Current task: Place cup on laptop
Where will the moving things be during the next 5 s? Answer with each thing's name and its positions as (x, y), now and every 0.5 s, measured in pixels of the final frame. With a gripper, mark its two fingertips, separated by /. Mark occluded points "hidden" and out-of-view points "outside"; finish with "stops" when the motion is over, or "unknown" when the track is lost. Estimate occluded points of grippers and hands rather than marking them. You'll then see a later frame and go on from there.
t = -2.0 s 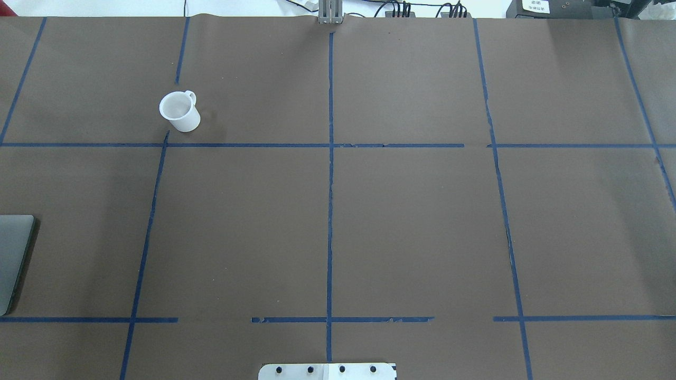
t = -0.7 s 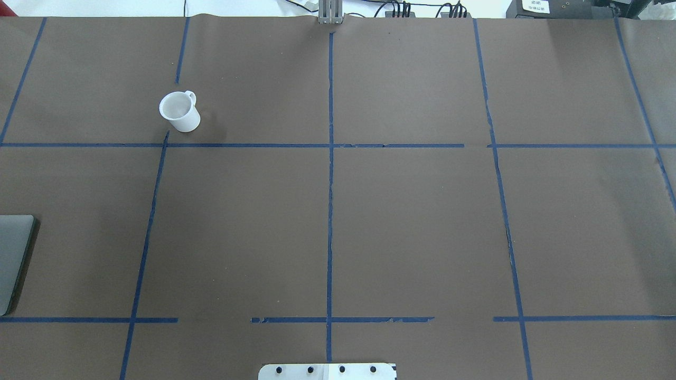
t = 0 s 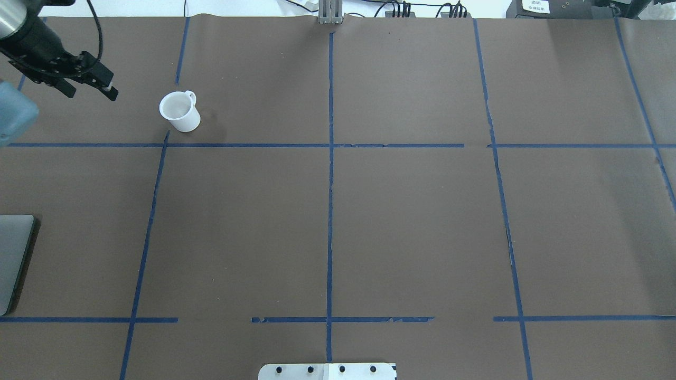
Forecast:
white mug: (181, 111) (181, 111) (181, 111) (181, 111) (181, 111) (181, 111) (181, 112) (160, 113) (120, 109) (80, 104) (22, 166)
robot's left gripper: (71, 93)/(107, 96) (116, 83)/(153, 86) (128, 80)/(165, 78) (155, 76)/(191, 75) (171, 82)/(206, 85) (174, 90)/(206, 94) (181, 97)/(208, 101) (194, 100)/(201, 101) (176, 74)/(182, 74) (104, 78)/(111, 78) (13, 144)/(20, 144)

